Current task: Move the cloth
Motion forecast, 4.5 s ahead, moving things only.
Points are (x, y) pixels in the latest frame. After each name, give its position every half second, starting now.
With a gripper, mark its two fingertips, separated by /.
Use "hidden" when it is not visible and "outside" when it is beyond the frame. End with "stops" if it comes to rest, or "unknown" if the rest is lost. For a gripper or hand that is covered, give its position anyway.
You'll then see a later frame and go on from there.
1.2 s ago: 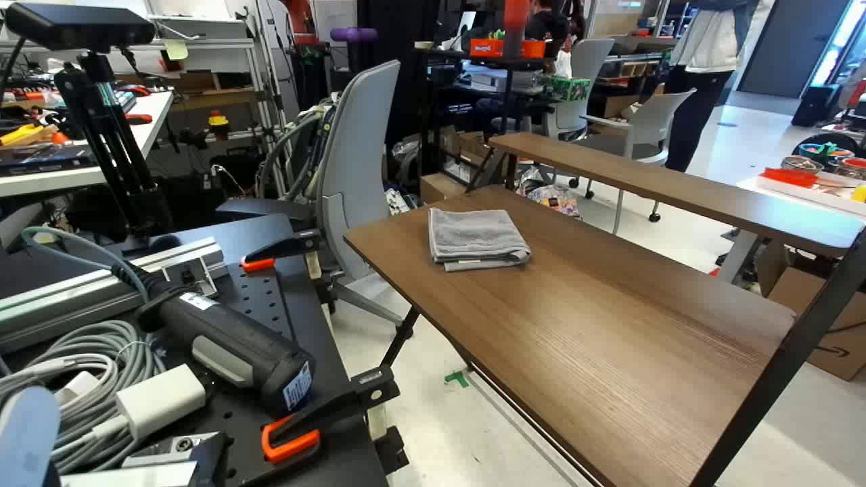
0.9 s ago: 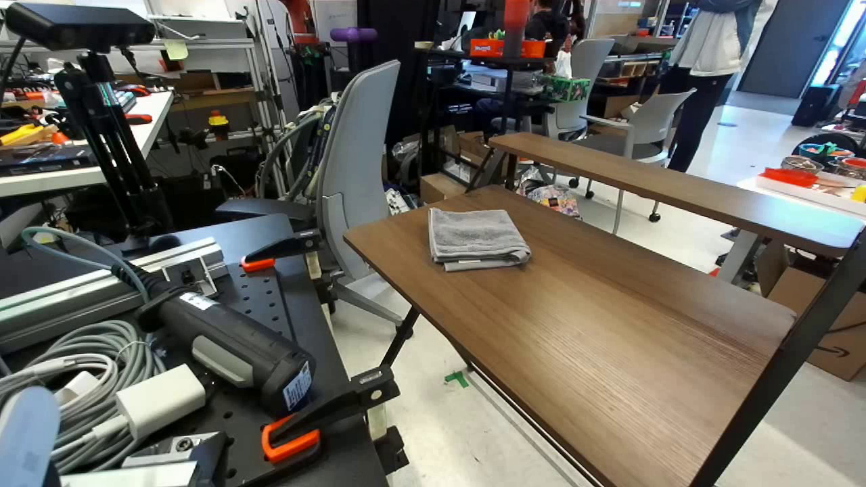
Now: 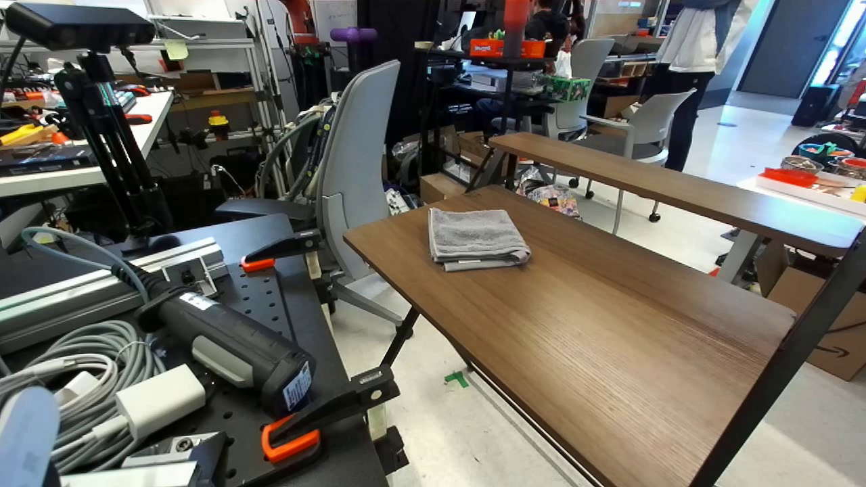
folded gray cloth: (478, 238) (478, 238) (478, 238) (478, 238) (478, 238) (478, 238) (481, 240) (497, 251) (536, 277) (575, 304)
gripper: outside (418, 69)/(362, 59) (437, 127)/(397, 113) (466, 182)/(434, 164) (475, 213)/(445, 194) (485, 224)/(455, 205) (493, 242)/(464, 222) (511, 257)/(481, 235) (549, 283)/(516, 258) (614, 327)/(573, 293)

